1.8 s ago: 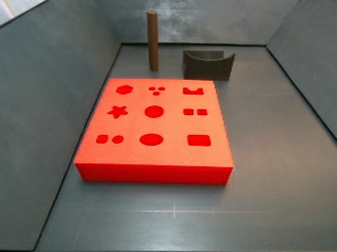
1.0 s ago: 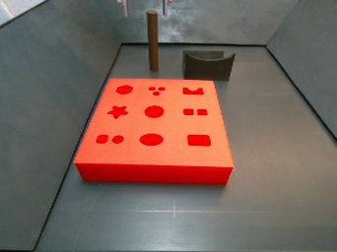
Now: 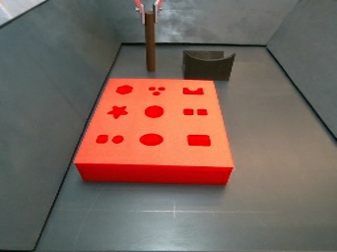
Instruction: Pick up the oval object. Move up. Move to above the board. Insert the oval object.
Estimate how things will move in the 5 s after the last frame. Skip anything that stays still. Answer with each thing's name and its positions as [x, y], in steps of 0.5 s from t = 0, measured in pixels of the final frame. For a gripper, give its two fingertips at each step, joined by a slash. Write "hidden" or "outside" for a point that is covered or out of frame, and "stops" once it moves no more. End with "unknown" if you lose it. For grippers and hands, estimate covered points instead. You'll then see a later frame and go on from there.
brown oval peg: [150, 42] [149, 41] [149, 35] [146, 21] [139, 5] [135, 0] [136, 0] [141, 0] [150, 0] [153, 2] [149, 7]
gripper: [158, 23]/[144, 24] [157, 22]/[142, 23] [157, 21]/[142, 22] outside outside outside outside outside outside outside outside

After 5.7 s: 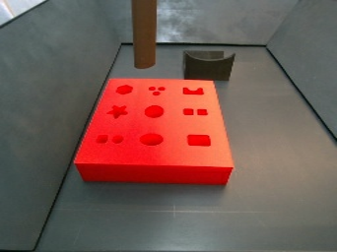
brown oval peg: [144, 15] [146, 35] [147, 56] [156, 69] [162, 77] [159, 82] [156, 93] [155, 94] [152, 94] [151, 94] [149, 92]
gripper: outside outside [153, 30]/[154, 20] [159, 46]/[164, 35] [166, 53]/[170, 42] [162, 59]/[166, 48] [159, 72]/[164, 60] [156, 72]/[161, 60] [152, 72]/[157, 60] [148, 72]/[155, 60] [147, 69]/[155, 57]

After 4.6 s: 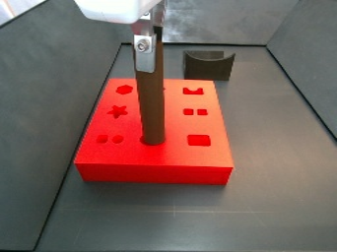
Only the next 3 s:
brown oval peg: [151, 94] [149, 92] [148, 98] [148, 105] [151, 110] [155, 114] [158, 116]
gripper: [148, 71]/[155, 59] [147, 69]/[155, 57] [145, 71]/[153, 59] [146, 84]/[152, 71] [146, 88]/[152, 75] [155, 103]/[162, 90] [156, 104]/[163, 91]

